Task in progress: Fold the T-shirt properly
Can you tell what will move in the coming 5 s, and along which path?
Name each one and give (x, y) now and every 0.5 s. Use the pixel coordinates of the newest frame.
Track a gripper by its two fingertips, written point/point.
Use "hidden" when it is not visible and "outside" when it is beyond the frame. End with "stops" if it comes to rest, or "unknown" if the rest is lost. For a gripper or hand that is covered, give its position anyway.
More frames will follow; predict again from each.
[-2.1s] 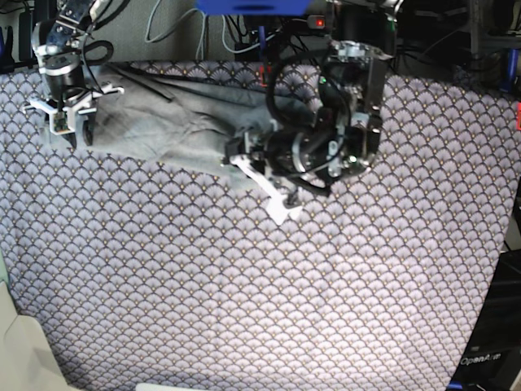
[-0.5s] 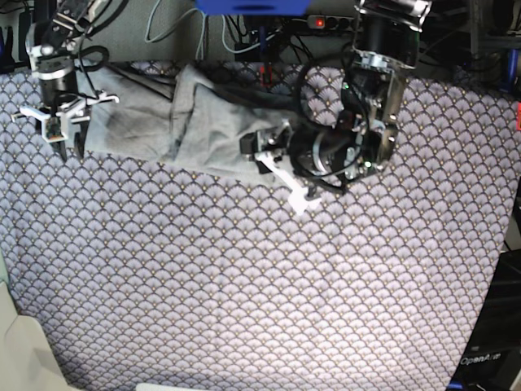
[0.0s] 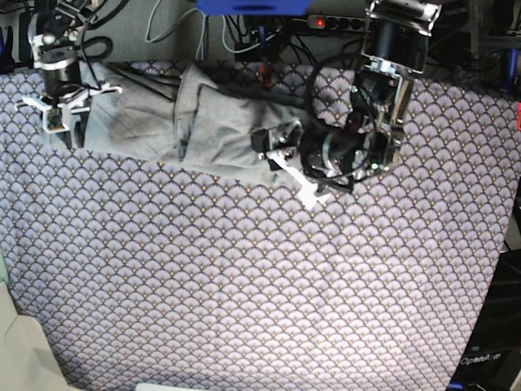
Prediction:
grey T-shirt: (186, 125) (186, 125) (187, 125) (188, 125) (191, 126) (199, 126) (222, 128) (234, 130) (234, 131) (239, 134) (239, 135)
robot's left gripper: (275, 140)/(255, 144) (286, 146)/(265, 150) (303, 155)/(282, 160) (301, 155)/(281, 160) (285, 167)/(266, 174) (315, 185)/(299, 195) (326, 174)/(310, 185) (325, 162)/(309, 173) stops
robot's right gripper: (84, 143)/(75, 144) (59, 139)/(38, 139) (58, 129)/(32, 127) (73, 117)/(48, 115) (74, 127)/(73, 127) (95, 139)/(93, 139) (173, 153)/(171, 154) (220, 177)/(218, 178) (287, 152)/(285, 154) (291, 197)/(289, 199) (290, 172)/(289, 174)

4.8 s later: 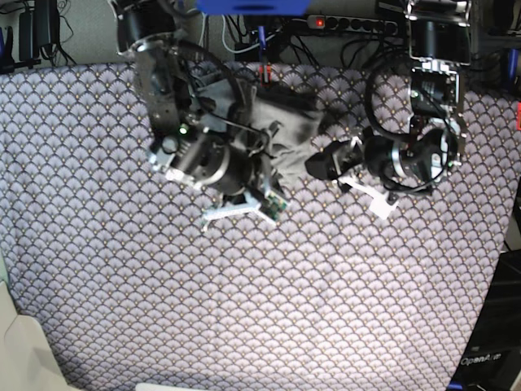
grey T-shirt: (240, 135) (238, 134) (237, 133) (236, 133) (236, 133) (236, 133) (236, 133) (236, 137) (230, 154) (222, 186) (220, 194)
robot's left gripper: (324, 160)/(308, 170) (324, 163)/(308, 173) (329, 161)/(313, 171) (372, 186)/(357, 198) (376, 197)/(361, 209) (360, 191)/(343, 200) (340, 183)/(322, 189) (311, 156)/(292, 162) (288, 160)/(269, 167) (288, 198)/(269, 206) (346, 236)/(329, 247)
robot's right gripper: (279, 194)/(278, 195) (299, 169)/(298, 171) (305, 161)/(292, 178) (275, 153)/(262, 172) (274, 105)/(262, 123) (270, 76)/(257, 95) (261, 61)/(249, 78) (257, 77)/(247, 91) (246, 101)/(236, 115) (232, 140)/(223, 155) (227, 137)/(216, 151)

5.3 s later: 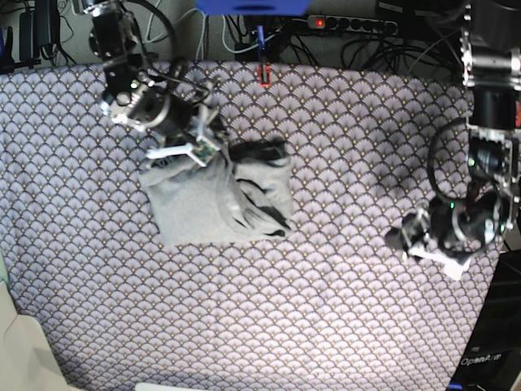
grey T-shirt: (220, 195) (221, 196) (221, 197) (221, 198) (221, 198) (221, 198) (222, 198) (223, 200) (224, 204) stops
robot's left gripper: (400, 228)/(385, 240) (394, 204)/(379, 213) (394, 204)/(379, 213) (393, 198)/(378, 208) (393, 195)/(377, 204) stops
robot's right gripper: (224, 133)/(212, 147) (214, 137)/(201, 149) (227, 146)/(214, 158) (225, 161)/(224, 162) (241, 161)/(240, 162) (232, 164)/(220, 173) (235, 157)/(223, 165) (240, 162)/(228, 170) (232, 166)/(230, 167) (265, 177)/(263, 179) (219, 169)/(215, 172)

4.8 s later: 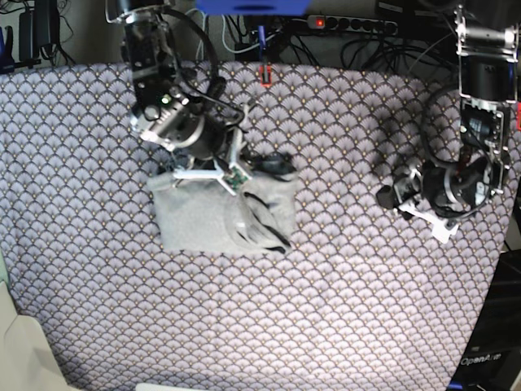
grey T-shirt: (224, 206) (224, 206) (224, 206) (224, 206) (226, 207) (229, 206) (234, 204) stops
robot's left gripper: (392, 193)/(377, 203) (392, 196)/(377, 206) (393, 198)/(377, 208) (392, 199)/(377, 208) (393, 199)/(377, 208) (393, 199)/(377, 208) (392, 198)/(377, 208) (392, 197)/(376, 207) (368, 237)/(351, 244) (314, 259)/(295, 266) (309, 238)/(289, 242)
robot's right gripper: (250, 163)/(247, 166) (231, 160)/(212, 170) (242, 155)/(215, 169) (248, 163)/(220, 175) (243, 167)/(237, 170) (242, 187)/(239, 188) (294, 174)/(291, 176) (296, 158)/(293, 160) (295, 171)/(293, 173) stops

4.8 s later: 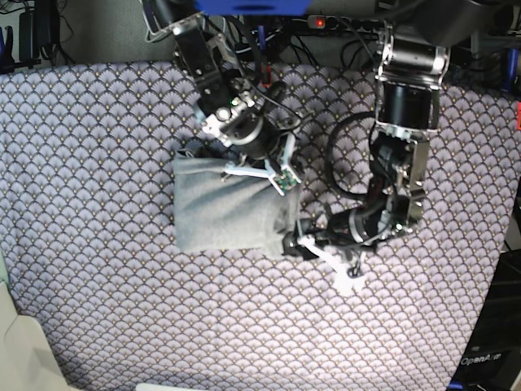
grey T-shirt: (237, 202) (235, 202) (233, 205) (231, 209) (232, 208) (235, 207) (236, 205) (230, 202) (224, 199) (220, 197) (219, 200)
robot's left gripper: (305, 245)/(285, 248) (300, 240)/(280, 243) (294, 244)/(274, 245) (290, 245)/(271, 247) (292, 245)/(273, 247) (314, 240)/(295, 243) (322, 219)/(302, 220) (291, 225)/(272, 228) (291, 284)/(271, 288) (329, 220)/(311, 225) (267, 236)/(246, 238)
robot's right gripper: (296, 168)/(293, 170) (296, 167)/(293, 168) (297, 155)/(291, 160) (251, 156)/(243, 163) (148, 220)/(146, 221) (176, 175)/(174, 176) (181, 170)/(179, 170) (191, 155)/(190, 156) (283, 108)/(282, 109) (238, 107)/(237, 108) (214, 96)/(212, 98)

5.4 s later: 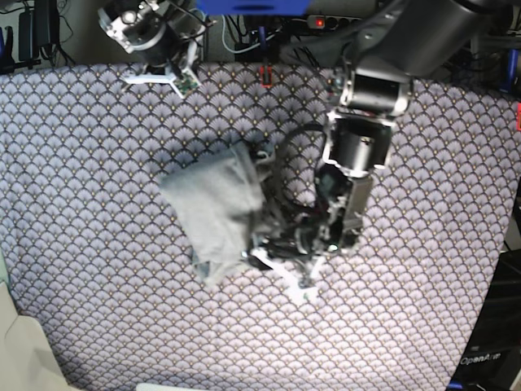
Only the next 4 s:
robot's left gripper: (277, 256)/(256, 259) (274, 295)/(253, 299) (336, 251)/(316, 254) (411, 213)/(390, 211) (420, 130)/(398, 124) (392, 37)/(371, 28) outside outside (353, 22)/(335, 22)
robot's right gripper: (195, 83)/(194, 84) (173, 79)/(171, 80) (138, 82)/(136, 82) (77, 59)/(75, 59) (61, 16)/(59, 17) outside outside outside (165, 5)/(164, 5)

